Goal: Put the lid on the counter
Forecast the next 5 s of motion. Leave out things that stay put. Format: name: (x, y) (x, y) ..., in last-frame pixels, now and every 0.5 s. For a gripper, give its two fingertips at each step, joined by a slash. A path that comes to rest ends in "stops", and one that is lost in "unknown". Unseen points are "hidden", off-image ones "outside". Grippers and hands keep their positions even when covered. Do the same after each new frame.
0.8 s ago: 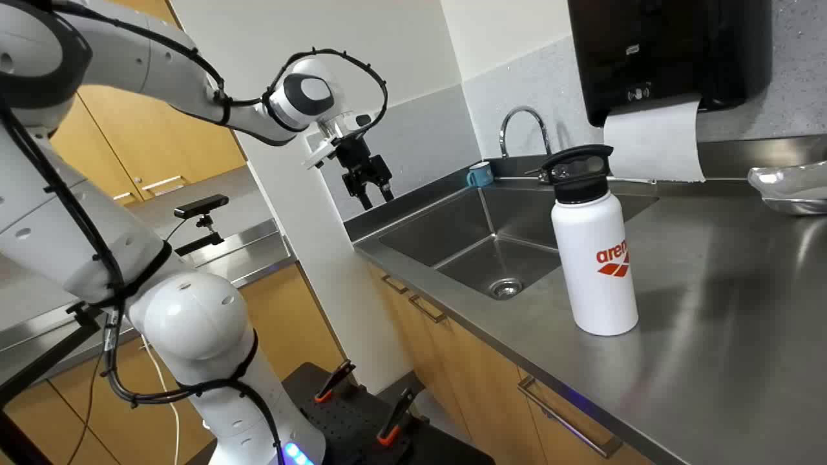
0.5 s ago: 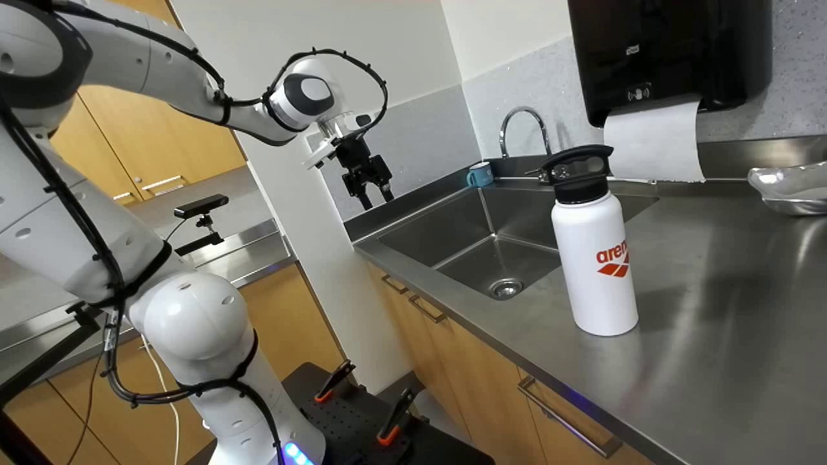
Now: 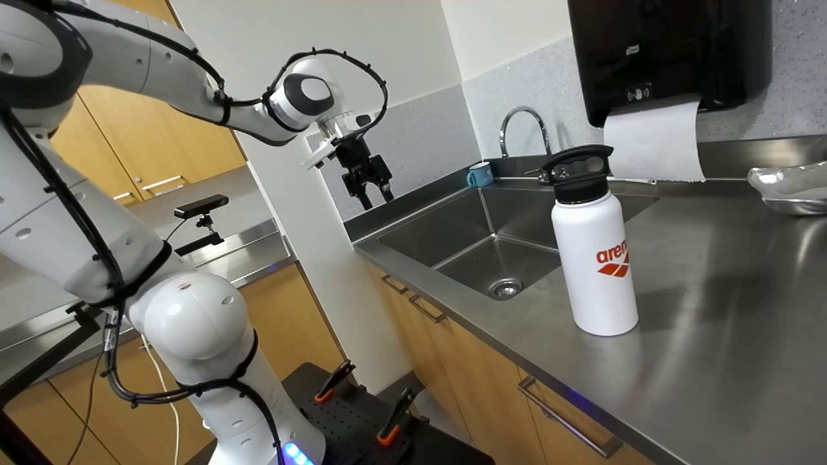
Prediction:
black bottle lid with handle: (578, 174) (578, 174) (578, 174) (578, 174) (578, 174) (578, 174) (578, 174) (578, 174) (577, 166) (577, 155) (580, 127)
gripper: (390, 200)/(369, 208) (411, 173)/(395, 178) (453, 114)/(442, 116) (491, 94)/(492, 87) (521, 127)/(537, 108) (544, 156)/(559, 136) (549, 167)/(563, 148) (562, 176)/(571, 163) (571, 163)/(573, 159) (572, 149)/(575, 145) (577, 118)/(579, 114)

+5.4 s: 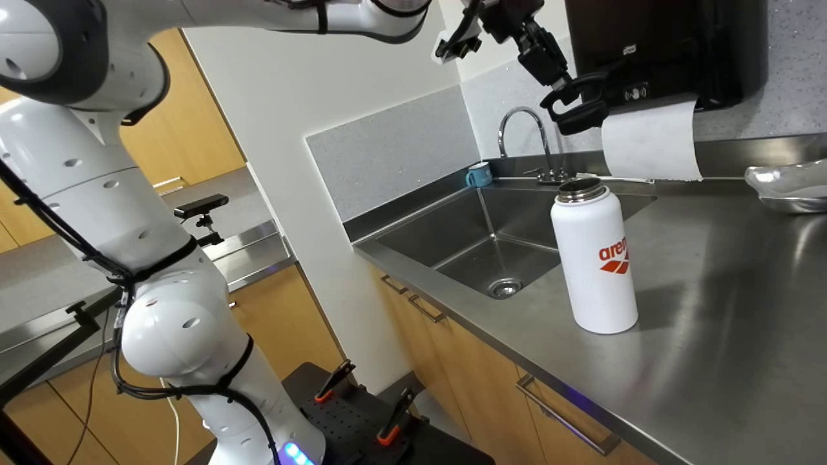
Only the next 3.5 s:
black bottle lid with handle: (578, 105) (594, 148) (612, 187) (612, 217) (604, 240) (602, 247) stops
gripper: (573, 100)/(574, 97) (590, 146)/(590, 143) (612, 184)/(612, 181) (606, 215)/(607, 212) (600, 239)/(601, 236) (598, 242)/(601, 231) (577, 187)/(578, 172) (514, 130)/(516, 122)

